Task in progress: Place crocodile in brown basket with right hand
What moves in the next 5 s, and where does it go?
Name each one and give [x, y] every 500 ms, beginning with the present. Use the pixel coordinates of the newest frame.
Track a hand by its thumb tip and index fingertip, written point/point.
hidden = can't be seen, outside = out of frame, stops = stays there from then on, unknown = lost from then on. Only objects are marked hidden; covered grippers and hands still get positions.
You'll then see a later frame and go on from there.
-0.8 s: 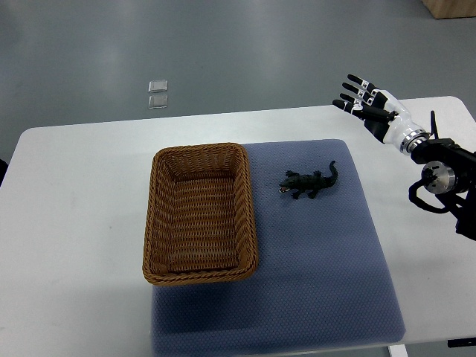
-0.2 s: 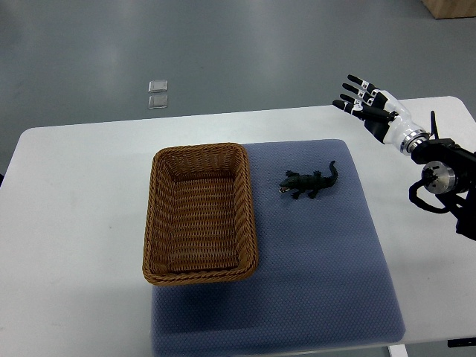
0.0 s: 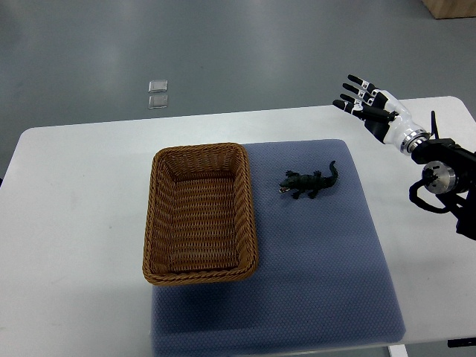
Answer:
white and black robot hand: [353, 112]/[334, 103] [353, 111]/[333, 101] [353, 110]/[333, 100] [353, 111]/[333, 101] [316, 121]/[303, 86] [298, 155]/[268, 114] [305, 191]/[262, 157] [315, 201]/[272, 169] [322, 198]/[281, 169] [322, 196]/[286, 173] [320, 195]/[287, 177]

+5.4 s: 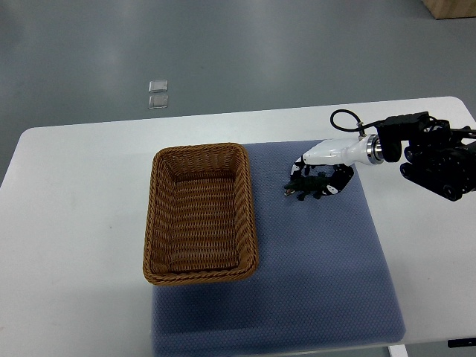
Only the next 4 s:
dark green toy crocodile: [312, 184] [318, 176] [317, 156] [288, 133] [234, 152] [193, 192] [203, 232] stops
white and black robot hand: [321, 193]/[292, 179] [322, 183]/[298, 172] [321, 161]/[297, 152] [296, 137]/[268, 127] [245, 155]/[212, 148] [204, 193]/[170, 188] [223, 197]/[188, 187] [246, 158]/[218, 133] [297, 110]/[293, 77]

